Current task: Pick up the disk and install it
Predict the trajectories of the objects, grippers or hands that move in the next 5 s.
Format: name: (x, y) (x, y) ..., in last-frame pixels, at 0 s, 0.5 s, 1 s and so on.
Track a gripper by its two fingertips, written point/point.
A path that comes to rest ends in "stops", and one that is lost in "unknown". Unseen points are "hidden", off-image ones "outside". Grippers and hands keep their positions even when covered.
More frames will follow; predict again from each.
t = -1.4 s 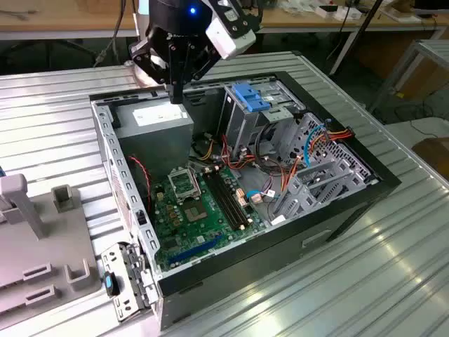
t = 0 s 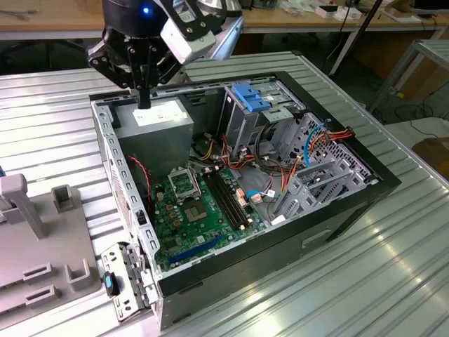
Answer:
gripper: (144, 107)/(143, 107) (128, 109)/(128, 110) (118, 111)/(117, 111) (107, 113)/(107, 113) (97, 115)/(96, 115) (85, 117)/(84, 117) (72, 119)/(71, 119) (49, 120)/(48, 120) (26, 120)/(25, 120) (0, 123)/outside outside

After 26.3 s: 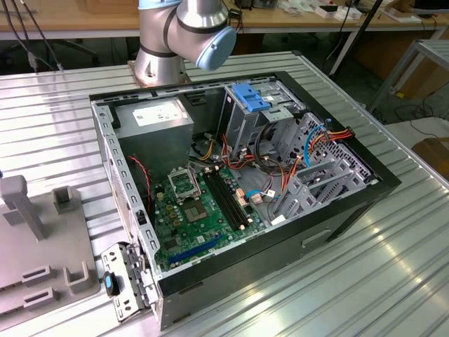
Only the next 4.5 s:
hard disk in blue caddy: (1, 173) hidden hidden hidden hidden hidden hidden hidden hidden (7, 62)

